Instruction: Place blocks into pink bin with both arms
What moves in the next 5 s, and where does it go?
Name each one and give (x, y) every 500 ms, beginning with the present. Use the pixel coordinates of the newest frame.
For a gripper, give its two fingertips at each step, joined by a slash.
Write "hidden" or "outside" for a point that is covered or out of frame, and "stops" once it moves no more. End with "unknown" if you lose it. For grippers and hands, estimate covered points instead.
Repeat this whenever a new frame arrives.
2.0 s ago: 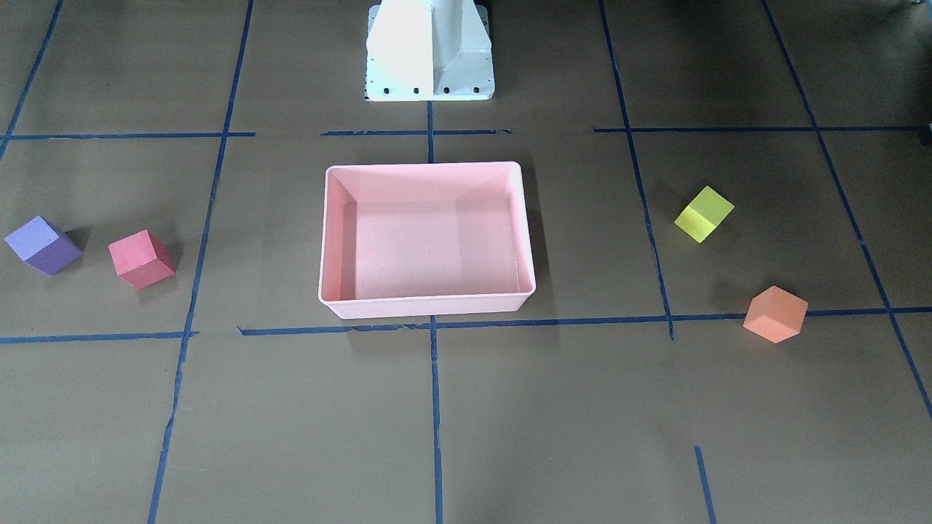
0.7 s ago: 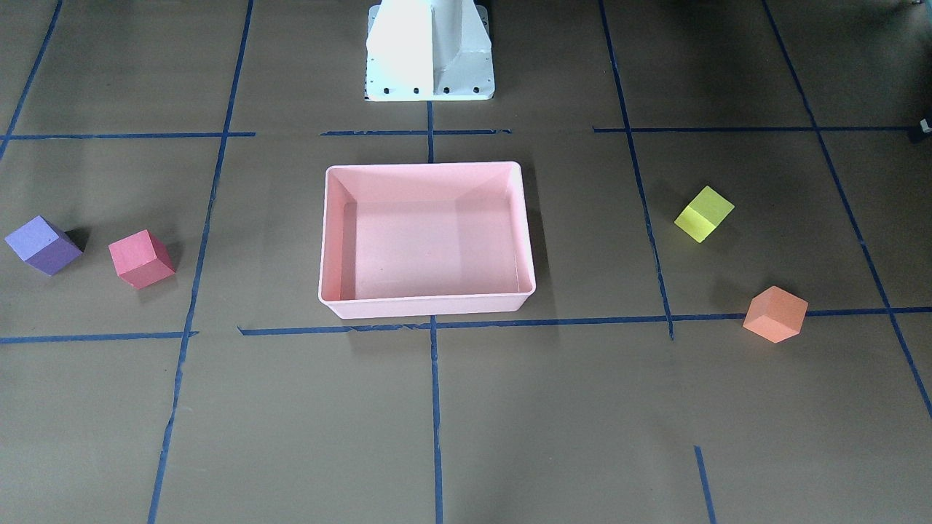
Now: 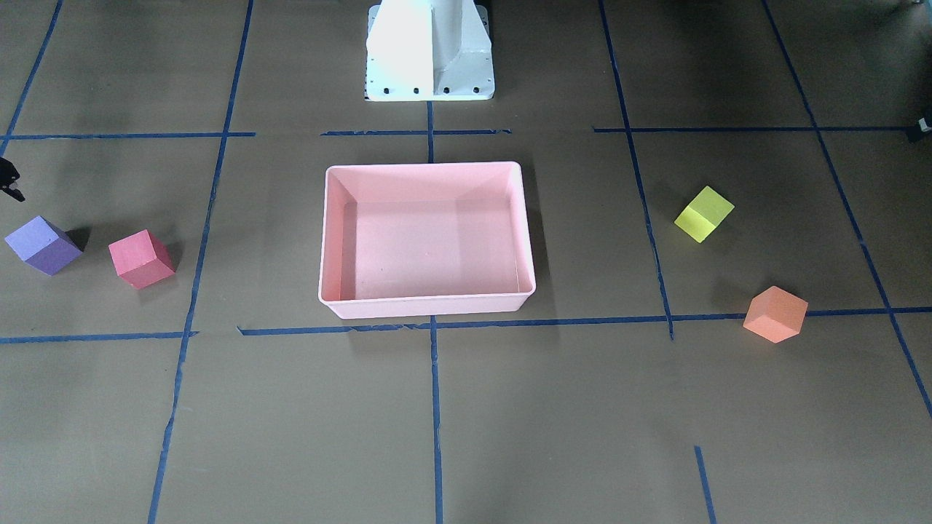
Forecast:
purple block: (44, 246) (44, 246) (44, 246) (49, 245) (57, 245) (119, 215) (240, 180) (330, 185) (394, 204) (415, 210) (415, 210)
robot's left gripper: outside/(907, 139) outside/(907, 138) outside/(907, 138) outside/(907, 137) outside/(907, 137) outside/(902, 140) (874, 177)/(827, 158) (780, 200)/(738, 170) (729, 213)/(690, 180) (720, 228)/(680, 197) (718, 228)/(679, 198)
robot's right gripper: (18, 197)/outside (39, 207)/outside (52, 212)/(2, 245) (60, 226)/(15, 257) (72, 232)/(42, 254) (116, 200)/(85, 224) (254, 168)/(223, 188) (362, 160)/(330, 174) (402, 172)/(351, 187) stops

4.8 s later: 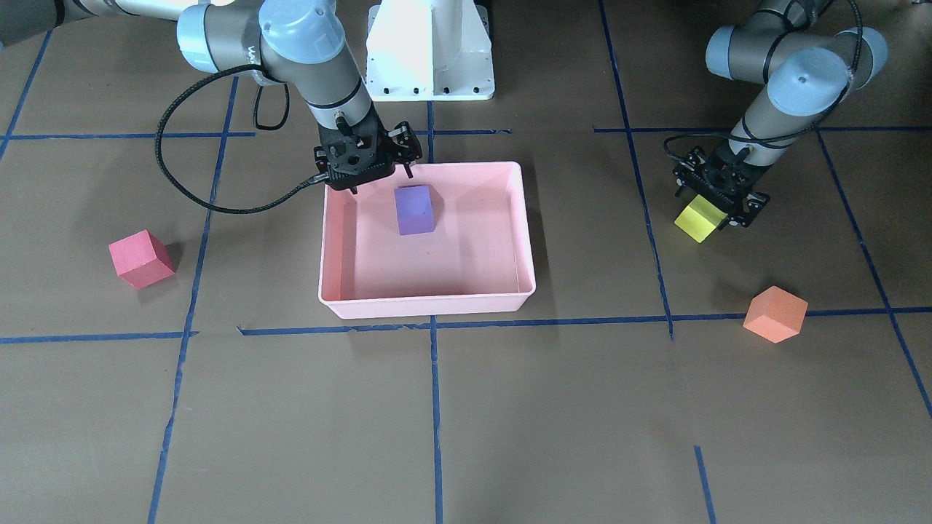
pinkish-red block: (141, 259) (141, 259) (141, 259) (141, 259) (141, 259) (141, 259) (141, 259) (141, 259) (141, 259) (150, 257) (175, 249)
yellow block: (703, 214) (702, 215) (692, 214) (610, 217) (502, 223) (468, 231) (471, 238) (475, 246) stops
robot's left gripper: (717, 228)/(678, 198) (721, 230)/(682, 201) (707, 225)/(679, 207) (615, 208)/(588, 192) (500, 196)/(469, 180) (498, 202)/(449, 179) (496, 200)/(447, 177) (497, 199)/(448, 176) (497, 199)/(449, 176) (496, 193)/(447, 167) (565, 208)/(511, 178)
robot's right gripper: (407, 175)/(357, 190) (408, 171)/(358, 187) (381, 166)/(328, 179) (259, 171)/(202, 178) (168, 193)/(107, 199) (148, 220)/(87, 227) (158, 242)/(101, 261) (159, 244)/(103, 269) (168, 245)/(115, 270) (170, 250)/(133, 268) (198, 238)/(163, 257)

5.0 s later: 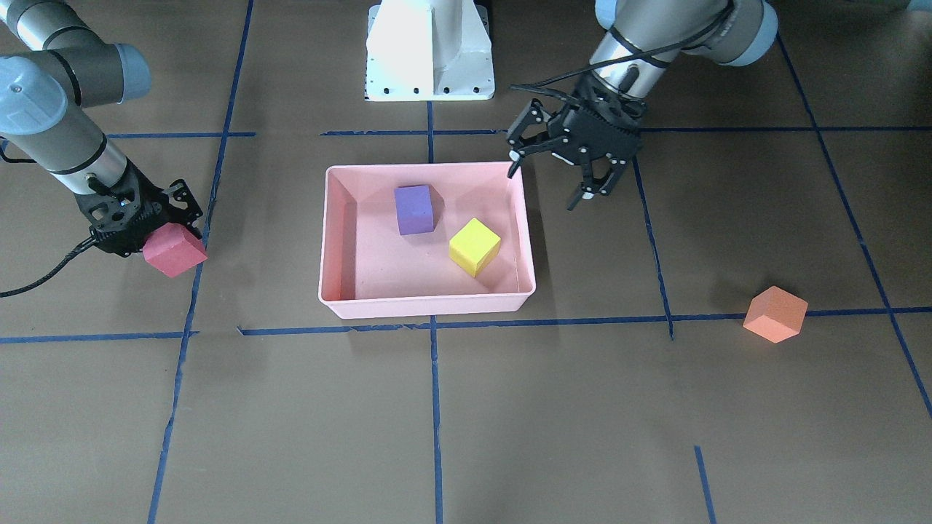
pinkish-red block: (175, 249) (239, 253) (303, 258) (367, 262) (376, 260) (384, 259) stops
orange block: (775, 314) (775, 314) (775, 314) (775, 314) (775, 314) (775, 314) (772, 315) (762, 315) (753, 316) (649, 278) (558, 238)
robot's left gripper: (565, 208)/(511, 178) (702, 236)/(646, 206) (810, 243)/(744, 219) (856, 262)/(794, 238) (841, 298)/(785, 270) (835, 314)/(780, 290) (799, 314)/(749, 290) (779, 319)/(733, 292) (761, 325)/(730, 306) (694, 318)/(665, 302) (544, 231)/(518, 214)
robot's right gripper: (198, 238)/(163, 257) (317, 209)/(282, 227) (397, 195)/(361, 209) (404, 196)/(353, 213) (366, 177)/(312, 193) (349, 172)/(296, 186) (349, 172)/(295, 186) (349, 172)/(296, 186) (349, 171)/(296, 185) (345, 167)/(291, 182) (334, 163)/(280, 178)

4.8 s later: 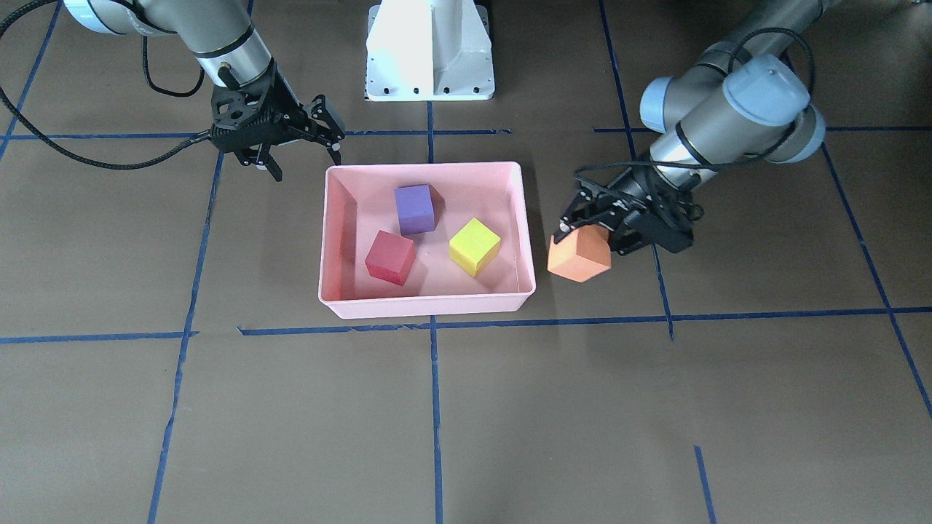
orange block: (580, 253) (514, 207) (480, 198) (462, 207) (450, 213) stops
robot's left gripper: (585, 261)/(557, 245) (501, 200)/(475, 182) (508, 207)/(465, 178) (553, 206)/(510, 177) (717, 238)/(670, 211) (867, 238)/(812, 216) outside/(902, 191) outside outside outside outside
robot's right gripper: (337, 163)/(283, 178) (332, 164)/(278, 178) (327, 166)/(273, 179) (295, 175)/(239, 186) (183, 184)/(123, 198) (55, 181)/outside outside outside stops

